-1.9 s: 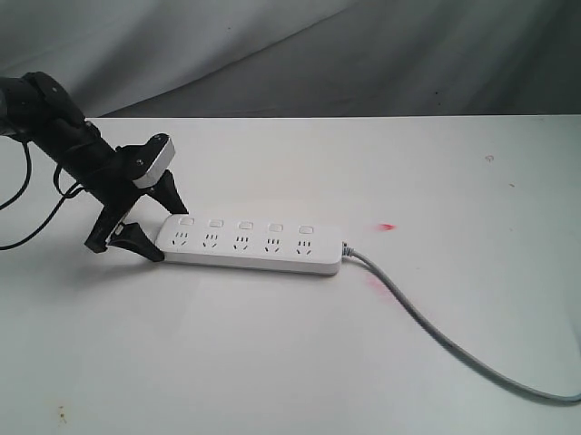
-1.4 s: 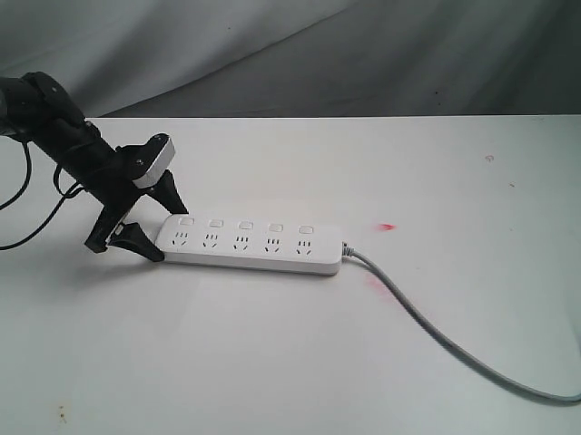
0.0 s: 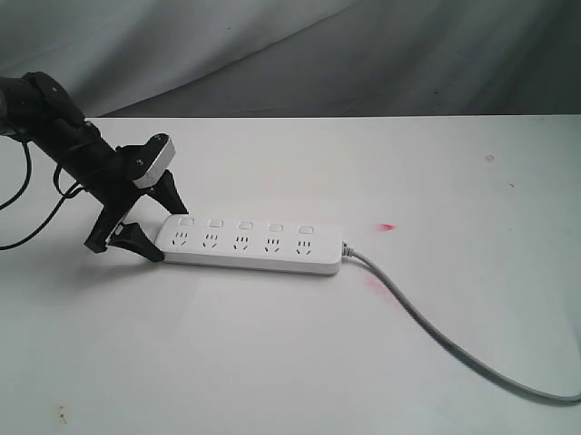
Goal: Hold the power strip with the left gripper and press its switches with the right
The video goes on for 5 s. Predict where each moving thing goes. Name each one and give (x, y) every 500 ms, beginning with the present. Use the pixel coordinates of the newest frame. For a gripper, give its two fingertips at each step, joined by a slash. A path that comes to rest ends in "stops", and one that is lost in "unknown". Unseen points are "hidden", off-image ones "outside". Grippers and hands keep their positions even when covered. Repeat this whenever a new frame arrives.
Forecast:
robot's left gripper: (170, 221)/(149, 262) (170, 221)/(149, 262) (170, 221)/(149, 262) (170, 221)/(149, 262) (170, 221)/(149, 262) (170, 221)/(149, 262) (170, 221)/(150, 262) (167, 225)/(142, 269) (166, 208)/(143, 254) (147, 112)/(141, 156) outside

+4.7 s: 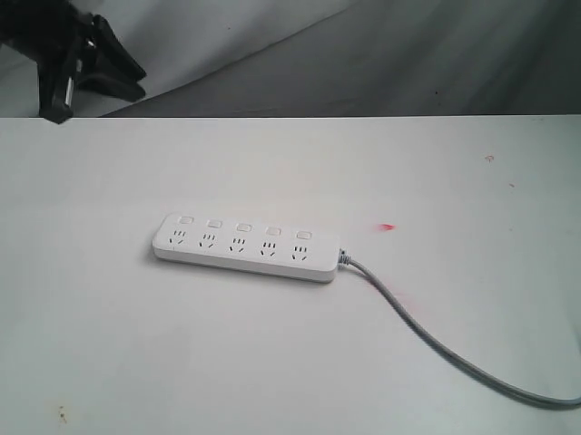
robot's left gripper: (128, 76)/(128, 93) outside outside outside outside outside outside outside outside outside outside

